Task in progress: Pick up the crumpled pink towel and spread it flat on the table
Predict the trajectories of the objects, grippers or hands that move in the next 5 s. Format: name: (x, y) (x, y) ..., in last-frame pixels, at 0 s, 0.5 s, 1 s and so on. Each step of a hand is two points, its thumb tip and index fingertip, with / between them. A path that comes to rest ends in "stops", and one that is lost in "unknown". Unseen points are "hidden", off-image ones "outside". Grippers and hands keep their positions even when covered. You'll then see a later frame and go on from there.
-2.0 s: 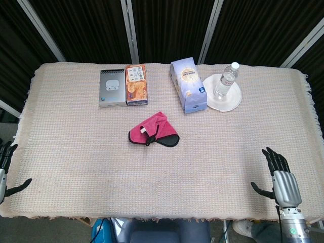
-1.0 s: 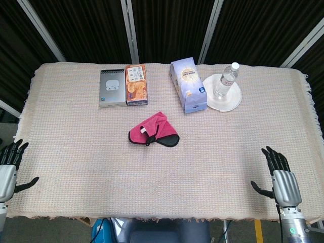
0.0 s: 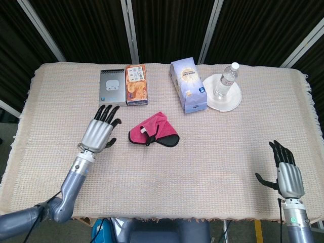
pink towel with black backing: (154, 131) (154, 131) (154, 131) (154, 131) (154, 131) (154, 131) (154, 131) (159, 131) (178, 129) (192, 117) (189, 114)
left robot hand: (115, 139)/(120, 123) (136, 142)/(142, 127) (143, 140)/(148, 128) (152, 139)/(154, 128) (153, 139)/(154, 129) (153, 139)/(152, 130) (153, 135)/(153, 130) (175, 121)/(174, 117) (191, 108)/(192, 105) (199, 92)/(200, 89) (199, 91)/(200, 88)
right robot hand: (256, 174)/(269, 142) (257, 172)/(272, 141) (258, 171)/(273, 140) (259, 170)/(274, 140) (259, 171)/(274, 140) (258, 171)/(273, 140) (255, 172)/(269, 141) (246, 167)/(259, 135) (232, 157)/(245, 125) (227, 152)/(240, 120) (218, 152)/(226, 126)

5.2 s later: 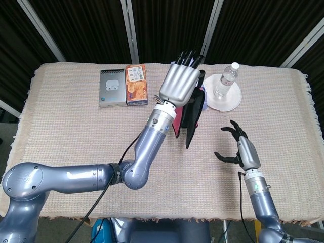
pink towel with black backing: (188, 112) (186, 111) (190, 112) (196, 114) (201, 116) (201, 116) (199, 115) (198, 114) (195, 114) (185, 114) (174, 115)
left robot hand: (198, 91)/(199, 87) (195, 89)/(196, 86) (200, 93)/(201, 89) (209, 96)/(211, 93) (216, 98)/(218, 95) (213, 97)/(214, 94) (209, 95)/(210, 92) (209, 96)/(210, 93) (201, 95)/(202, 92) (177, 97)/(178, 93) (150, 103)/(152, 98)
right robot hand: (215, 152)/(221, 129) (211, 153)/(217, 130) (204, 152)/(211, 128) (201, 150)/(210, 129) (201, 149)/(210, 131) (208, 150)/(212, 137) (211, 147)/(213, 142) (210, 146)/(213, 144) (216, 140)/(219, 138) (223, 133)/(226, 130) (219, 131)/(222, 127)

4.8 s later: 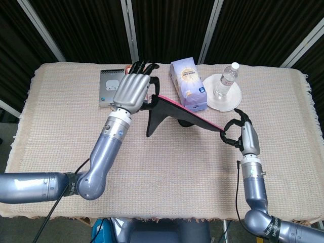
pink towel with black backing: (176, 114) (170, 117) (167, 115) (170, 111) (170, 117) (171, 130) (172, 144) (170, 151) (170, 158) (170, 162) (171, 166)
left robot hand: (155, 100)/(157, 96) (143, 107)/(144, 102) (138, 104)/(139, 100) (135, 98)/(135, 94) (134, 105)/(134, 101) (131, 121)/(132, 117) (129, 142)/(130, 138) (128, 158)/(128, 155) (130, 173)/(130, 169) (131, 181)/(131, 177) (132, 186)/(133, 182)
right robot hand: (221, 133)/(224, 130) (215, 127)/(218, 123) (213, 116)/(216, 113) (216, 112)/(220, 109) (216, 118)/(220, 115) (215, 134)/(218, 131) (212, 154)/(215, 151) (209, 170)/(212, 167) (206, 183)/(209, 180) (205, 192)/(208, 188) (204, 197)/(206, 194)

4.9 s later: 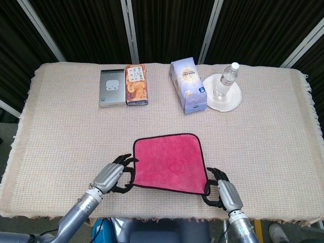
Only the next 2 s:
pink towel with black backing: (171, 165) (171, 169) (170, 172) stops
left robot hand: (132, 185)/(132, 182) (133, 189)/(135, 185) (131, 194)/(138, 173) (94, 172)/(93, 144) (72, 159)/(66, 127)
right robot hand: (204, 196)/(206, 193) (204, 201)/(206, 197) (204, 203)/(205, 176) (232, 179)/(237, 152) (249, 165)/(256, 137)

